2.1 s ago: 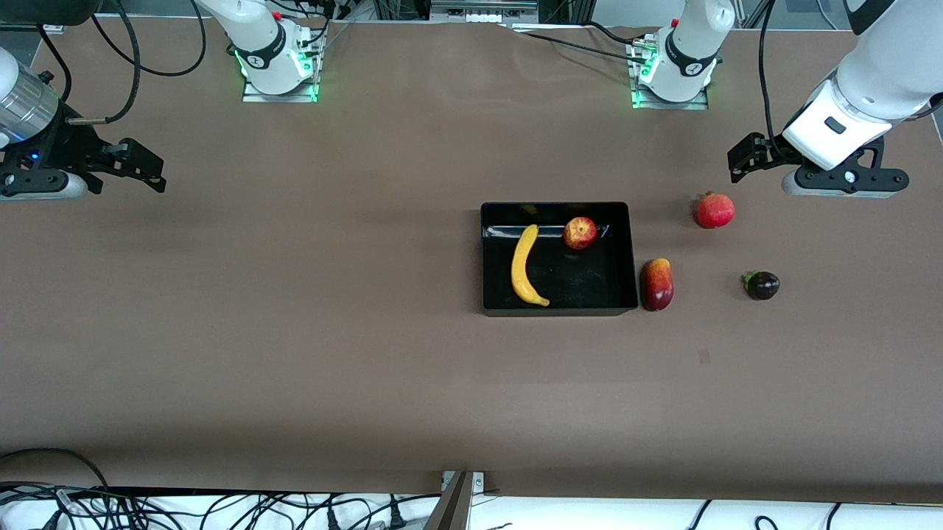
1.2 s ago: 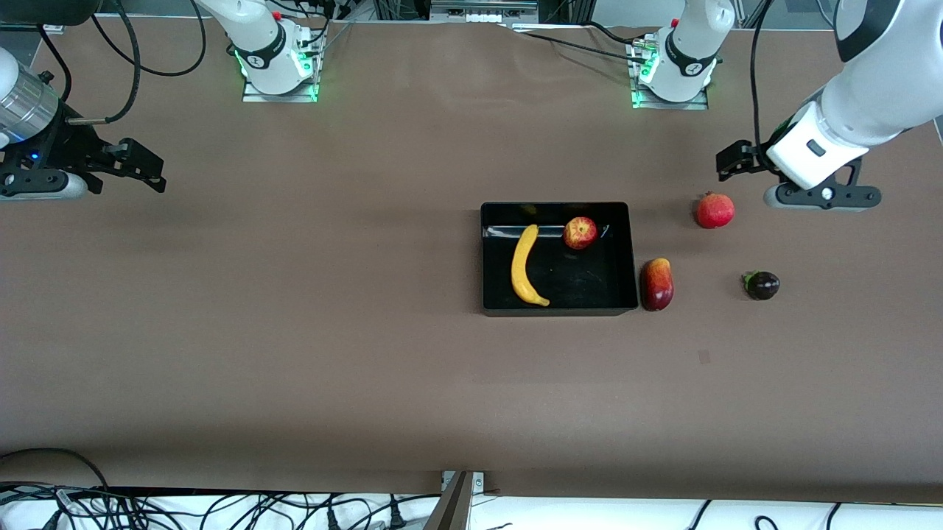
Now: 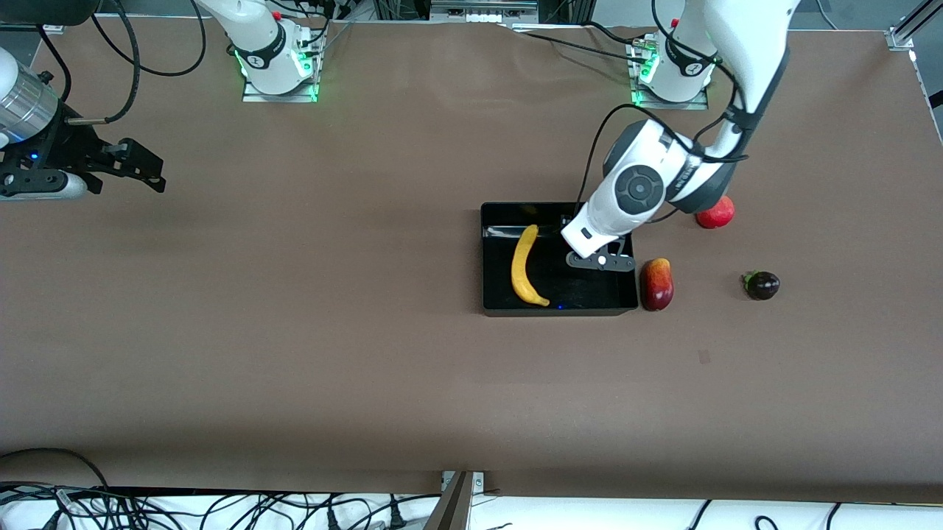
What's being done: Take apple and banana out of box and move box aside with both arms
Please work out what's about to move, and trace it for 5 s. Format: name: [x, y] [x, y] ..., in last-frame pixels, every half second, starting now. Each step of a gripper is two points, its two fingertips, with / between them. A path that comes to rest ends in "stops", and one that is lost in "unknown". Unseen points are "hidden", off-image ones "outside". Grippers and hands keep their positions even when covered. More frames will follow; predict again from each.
robot's left gripper: [564, 233]/[604, 236] [561, 229]/[595, 230] [568, 235]/[594, 236] [614, 214]/[644, 214] [667, 214]/[694, 218] [660, 217]/[690, 223] [646, 219]/[688, 227] [540, 242]/[582, 242] [509, 260]/[547, 259] [503, 261]/[538, 261] [513, 263]/[527, 262]

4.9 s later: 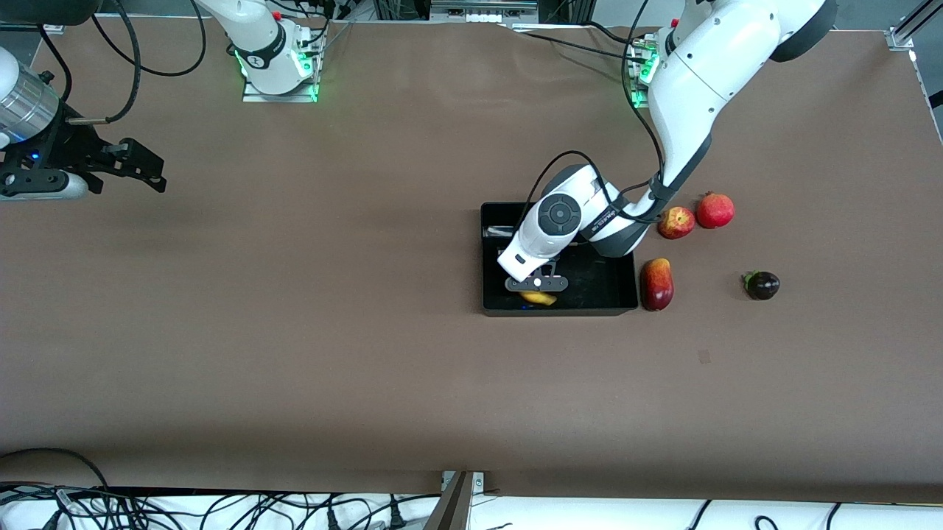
yellow banana: [529, 265] [543, 262] [600, 268] [677, 270] [709, 277] [710, 287] [710, 297] stops
black box: [558, 259] [558, 259] [558, 259] [558, 259] [558, 259] [558, 259] [558, 259] [558, 259] [539, 266] [436, 284] [363, 279]
robot's left gripper: [511, 263]/[529, 262] [520, 264]/[526, 264] [574, 266]/[577, 266] [660, 272]/[664, 273] [704, 295]/[708, 296] [695, 293]/[721, 299] [696, 294]/[739, 304] [729, 266]/[782, 280] [762, 231]/[820, 242] [759, 215]/[817, 221] [760, 195]/[818, 199]
robot's right gripper: [103, 188]/[161, 187] [114, 188]/[173, 184] [126, 190]/[186, 184] [217, 213]/[270, 201] [283, 213]/[333, 198] [416, 234]/[461, 229] [460, 240]/[498, 239] [476, 246]/[492, 245] [470, 255]/[471, 255] [355, 277]/[357, 277] [241, 288]/[242, 287]

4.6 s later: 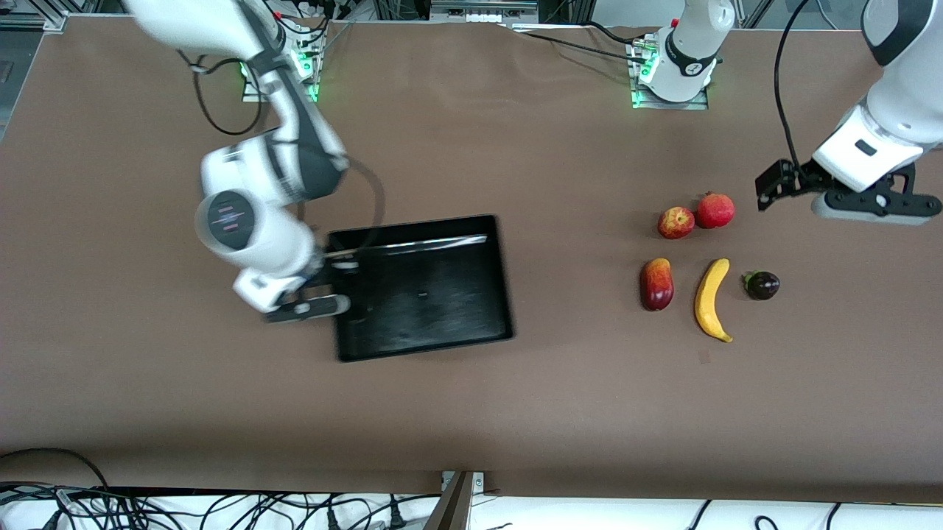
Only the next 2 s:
black box: [420, 287] [355, 278] [290, 268] stops
robot's right gripper: [338, 281]/[339, 281] [233, 285]/[235, 285] [221, 264]/[223, 264] [214, 260]/[222, 259] [177, 266]/[216, 257]

